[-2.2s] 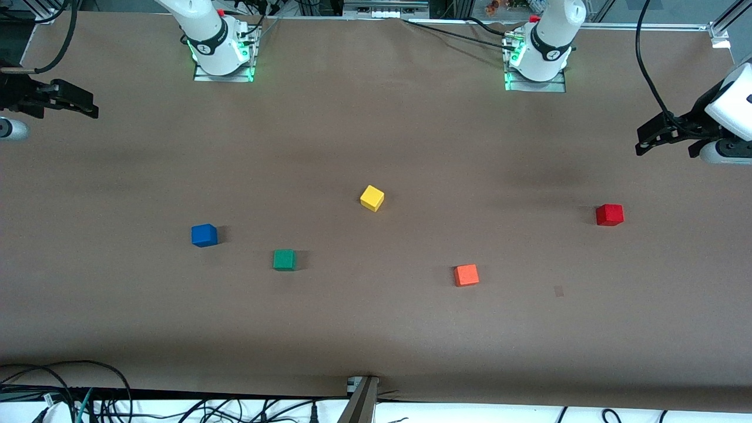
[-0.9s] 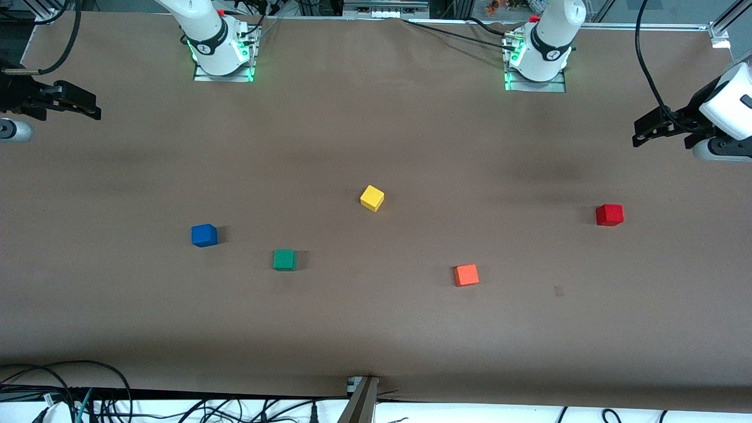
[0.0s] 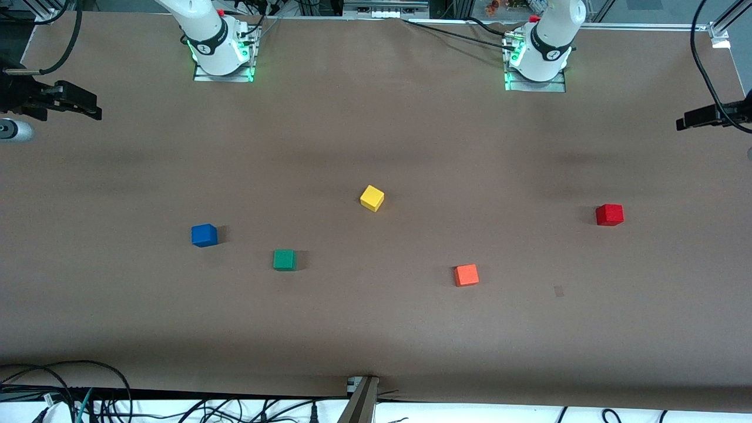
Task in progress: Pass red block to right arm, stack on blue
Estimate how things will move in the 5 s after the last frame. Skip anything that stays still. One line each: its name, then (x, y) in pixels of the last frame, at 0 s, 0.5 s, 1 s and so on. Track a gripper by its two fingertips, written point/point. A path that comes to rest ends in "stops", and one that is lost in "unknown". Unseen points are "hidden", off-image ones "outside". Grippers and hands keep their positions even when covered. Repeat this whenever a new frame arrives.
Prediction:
red block: (610, 215) (610, 215) (610, 215) (610, 215) (609, 216) (608, 220) (607, 225) (581, 230) (551, 235) (506, 237) (464, 234)
robot's left gripper: (678, 125)/(721, 122) (668, 181)/(706, 184) (628, 202)/(662, 203) (602, 214)/(633, 216) (594, 216)/(624, 218) (593, 217)/(614, 219) (596, 223)/(614, 227) (589, 232)/(607, 239) (542, 232)/(555, 243) (498, 224)/(505, 241) (452, 224)/(454, 245)
robot's right gripper: (48, 116)/(98, 115) (48, 116)/(98, 115) (49, 117)/(98, 116) (49, 119)/(99, 117) (49, 119)/(99, 118) (49, 119)/(99, 118) (57, 126)/(106, 125) (81, 140)/(125, 138) (129, 155)/(166, 150) (190, 172)/(214, 166) (243, 193)/(255, 188)

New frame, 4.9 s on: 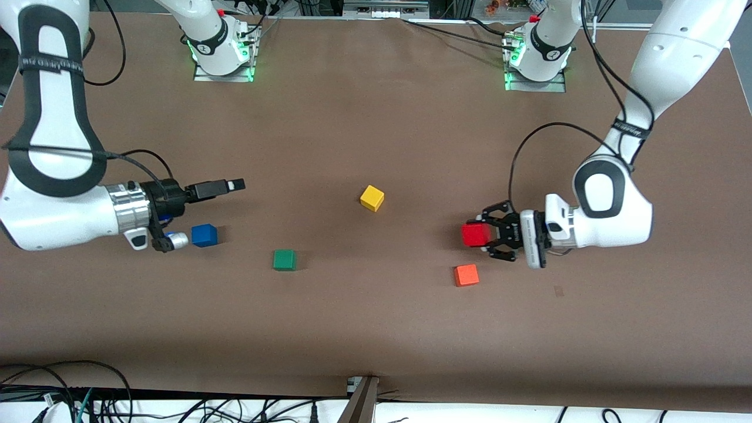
red block: (475, 235) (436, 230) (405, 221) (374, 212) (361, 211) (352, 212) (337, 220) (322, 229) (288, 235) (241, 236) (206, 221)
robot's left gripper: (466, 224)/(470, 244) (429, 218)/(430, 241) (391, 209)/(392, 231) (364, 203)/(367, 226) (352, 203)/(356, 226) (344, 205)/(348, 228) (344, 205)/(349, 230) (353, 204)/(362, 243) (373, 218)/(382, 256) (400, 227)/(408, 265) (435, 207)/(434, 247)
robot's right gripper: (229, 188)/(245, 183) (283, 208)/(288, 204) (330, 211)/(331, 209) (345, 212)/(346, 208) (349, 215)/(349, 209) (357, 216)/(357, 211) (359, 217)/(359, 213) (338, 229)/(340, 225) (291, 242)/(298, 235) (234, 244)/(249, 235) (196, 222)/(217, 216)

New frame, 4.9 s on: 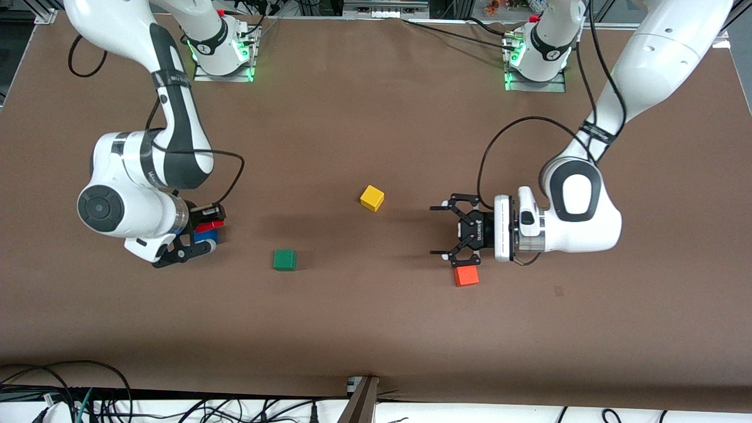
red block: (209, 222) (186, 213) (189, 217) (192, 224) stops
robot's left gripper: (431, 210)/(431, 250) (473, 193)/(469, 232) (485, 188)/(488, 221) (520, 204)/(534, 236) (562, 218)/(589, 246) (579, 207)/(617, 231) (616, 166)/(661, 189) (654, 166)/(707, 183) (665, 146)/(720, 157) (655, 141)/(707, 150) (652, 139)/(704, 148)
robot's right gripper: (199, 224)/(219, 218) (177, 219)/(198, 215) (179, 222)/(199, 218) (180, 228)/(200, 226) (182, 233)/(202, 231) (187, 234)/(207, 231) (178, 237)/(209, 233) (161, 225)/(198, 220) (134, 201)/(175, 195) (113, 171)/(157, 168) (88, 125)/(135, 123)

